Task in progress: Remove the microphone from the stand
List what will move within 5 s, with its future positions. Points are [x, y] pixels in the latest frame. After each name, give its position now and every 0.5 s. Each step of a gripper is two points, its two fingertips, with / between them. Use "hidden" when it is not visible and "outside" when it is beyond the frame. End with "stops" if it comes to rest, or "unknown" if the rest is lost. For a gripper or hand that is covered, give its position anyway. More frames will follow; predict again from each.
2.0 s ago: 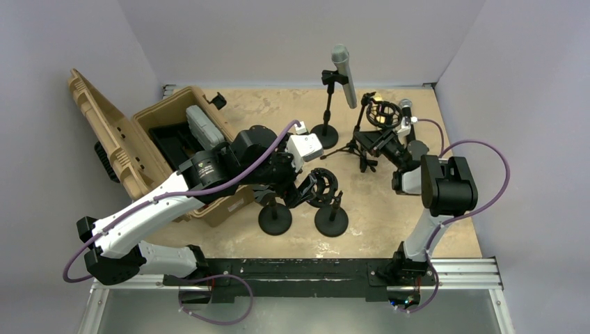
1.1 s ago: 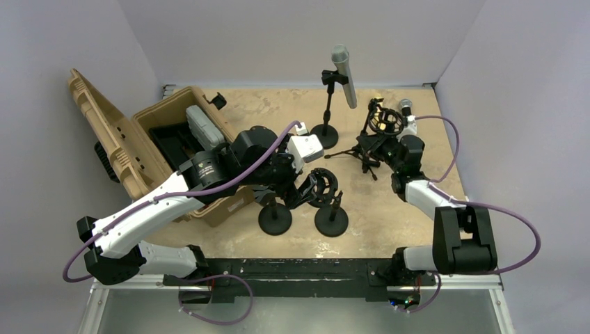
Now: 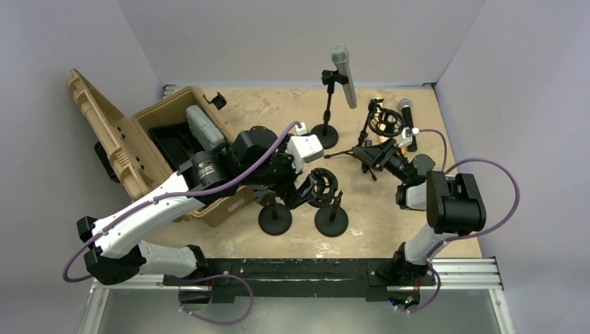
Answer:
black tripod stand with shock mount: [373, 137] [373, 136] [373, 134] [375, 129] [384, 127] [368, 137] [363, 148] stops
robot's left gripper: [302, 169]/[315, 196] [302, 169]/[315, 197] [302, 169]/[314, 196] [301, 169]/[314, 196] [301, 169]/[314, 196] [301, 169]/[314, 196] [301, 169]/[314, 197] [302, 169]/[314, 197] [329, 137]/[347, 160] [338, 128]/[358, 136] [350, 139]/[364, 139]
robot's right gripper: [354, 148]/[356, 151] [358, 137]/[358, 141] [359, 133]/[359, 136] [361, 129]/[362, 130] [372, 130]/[374, 131] [354, 141]/[357, 142] [343, 151]/[350, 154] [342, 147]/[343, 148] stops

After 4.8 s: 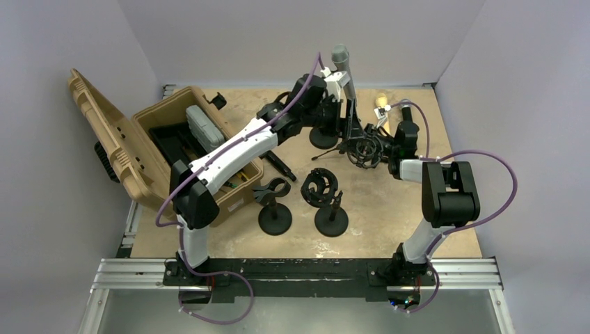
black tripod stand with shock mount: [360, 150] [362, 148] [352, 151] stops
robot's left gripper: [347, 132]/[364, 135] [363, 136]/[367, 134] [360, 133]/[363, 131] [361, 130]/[362, 128] stops
robot's right gripper: [338, 146]/[339, 147] [338, 145]/[339, 146] [340, 150]/[346, 151] [340, 162]/[344, 160] [334, 160]/[338, 161] [334, 162]/[336, 164] [335, 154]/[337, 155] [335, 154]/[336, 154] [334, 149]/[335, 150] [333, 142]/[337, 142] [333, 144]/[336, 143]

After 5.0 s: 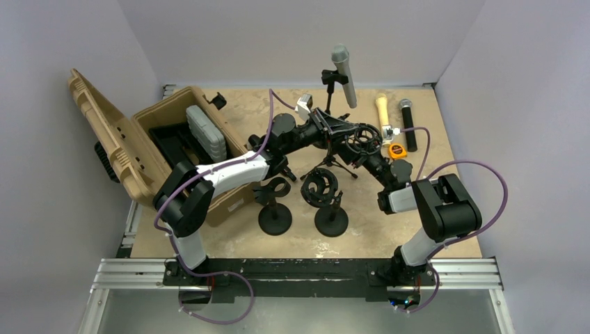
black tripod stand with shock mount: [348, 149] [348, 149] [349, 149] [349, 146] [349, 146] [352, 155] [350, 159] [348, 161] [348, 161] [350, 165] [350, 167]
robot's left gripper: [357, 130]/[357, 127] [357, 130]/[357, 127] [358, 131]/[358, 128] [357, 128]/[357, 126] [356, 126]/[356, 123] [361, 138]/[362, 127] [355, 151]/[359, 138] [340, 151]/[350, 140] [333, 131]/[347, 125] [336, 133]/[349, 128] [327, 130]/[342, 129]
robot's right gripper: [333, 144]/[336, 143] [333, 147]/[337, 146] [330, 152]/[334, 152] [332, 148]/[333, 148] [330, 146]/[333, 147] [331, 153]/[343, 156] [336, 161]/[349, 166] [353, 158]/[366, 165] [369, 129]/[384, 135] [370, 130]/[385, 136] [369, 107]/[387, 110]

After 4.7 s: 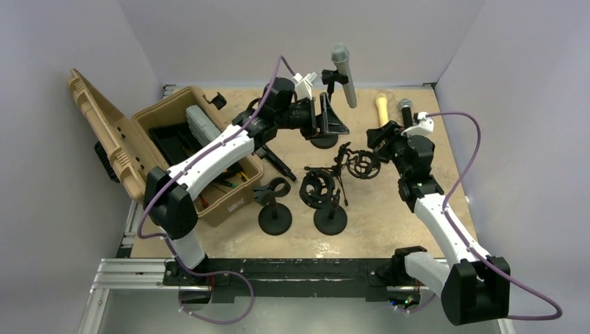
silver microphone: [345, 75] [345, 75] [345, 75] hidden hidden hidden [324, 76] [321, 75] [321, 75] [321, 73] [333, 62]
robot's left gripper: [333, 135]/[347, 131] [314, 123]/[329, 126] [278, 132]/[296, 144] [272, 128]/[291, 140] [273, 129]/[292, 141] [277, 129]/[295, 142] [277, 128]/[298, 141] [286, 103]/[308, 119] [301, 85]/[317, 98] [309, 86]/[314, 90] [305, 87]/[312, 92]
robot's right gripper: [369, 131]/[384, 137] [364, 91]/[384, 91] [340, 60]/[365, 57] [325, 51]/[350, 52] [337, 59]/[354, 60] [330, 61]/[344, 58] [312, 67]/[325, 59] [308, 70]/[319, 60] [308, 70]/[319, 61] [307, 71]/[318, 61] [315, 61]/[327, 53]

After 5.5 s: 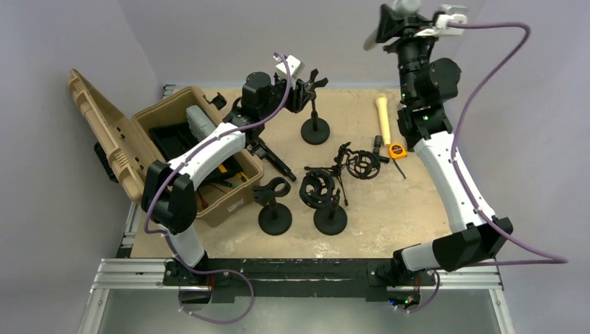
silver microphone: [390, 21] [373, 100] [364, 109] [362, 118] [357, 123] [346, 125] stops
black round-base microphone stand with clip: [315, 113] [314, 127] [314, 128] [314, 128] [315, 129] stops
robot's left gripper: [305, 89]/[312, 94] [304, 94]/[312, 98] [304, 95]/[312, 98] [307, 93]/[315, 97] [308, 94]/[317, 98] [296, 100]/[311, 106] [261, 105]/[280, 119] [266, 110]/[284, 126] [269, 112]/[287, 129] stops
robot's right gripper: [388, 6]/[405, 7] [369, 78]/[381, 80] [356, 87]/[367, 87] [353, 99]/[363, 99] [351, 102]/[365, 103] [351, 99]/[369, 100] [355, 78]/[375, 79] [329, 112]/[341, 106] [315, 110]/[321, 106] [318, 101]/[327, 102] [318, 95]/[326, 98]

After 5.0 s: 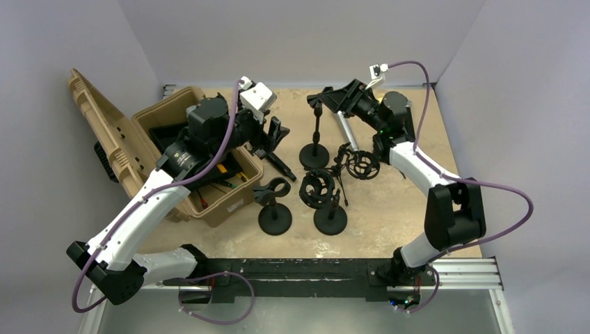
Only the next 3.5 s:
robot's left gripper: [270, 112]/[288, 129] [270, 112]/[288, 129] [271, 112]/[289, 130] [272, 113]/[290, 131] [272, 113]/[291, 131] [272, 113]/[291, 131] [272, 115]/[291, 134] [228, 116]/[250, 141]
robot's right gripper: [318, 95]/[326, 97] [319, 94]/[326, 95] [325, 92]/[335, 91] [323, 102]/[334, 101] [323, 114]/[333, 114] [327, 112]/[342, 112] [355, 92]/[379, 90] [381, 104]/[411, 98]

